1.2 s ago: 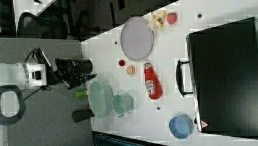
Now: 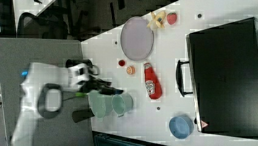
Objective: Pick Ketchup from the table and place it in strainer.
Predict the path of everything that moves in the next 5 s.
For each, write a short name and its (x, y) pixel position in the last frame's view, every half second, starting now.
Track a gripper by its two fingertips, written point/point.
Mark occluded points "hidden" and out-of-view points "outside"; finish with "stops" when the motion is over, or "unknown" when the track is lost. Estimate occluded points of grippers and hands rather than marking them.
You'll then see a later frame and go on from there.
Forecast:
red ketchup bottle: (152, 82) (152, 82) (152, 82) (152, 82) (137, 79) (121, 77) (103, 79) (81, 89) (87, 95) (94, 100) (100, 104)
black robot gripper: (123, 92)/(112, 83) (134, 90)/(126, 83) (145, 89)/(140, 83) (156, 88)/(154, 83) (142, 85)/(139, 82) (127, 83)/(124, 81) (108, 86)/(105, 84) (85, 96)/(83, 94) (83, 97)/(80, 94) (83, 99)/(78, 94) (82, 100)/(76, 93)

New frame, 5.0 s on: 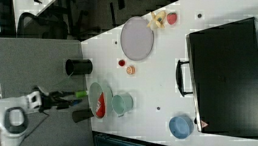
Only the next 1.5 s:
black robot gripper: (82, 100)/(76, 93) (88, 101)/(81, 90) (93, 101)/(86, 86) (99, 102)/(92, 82)

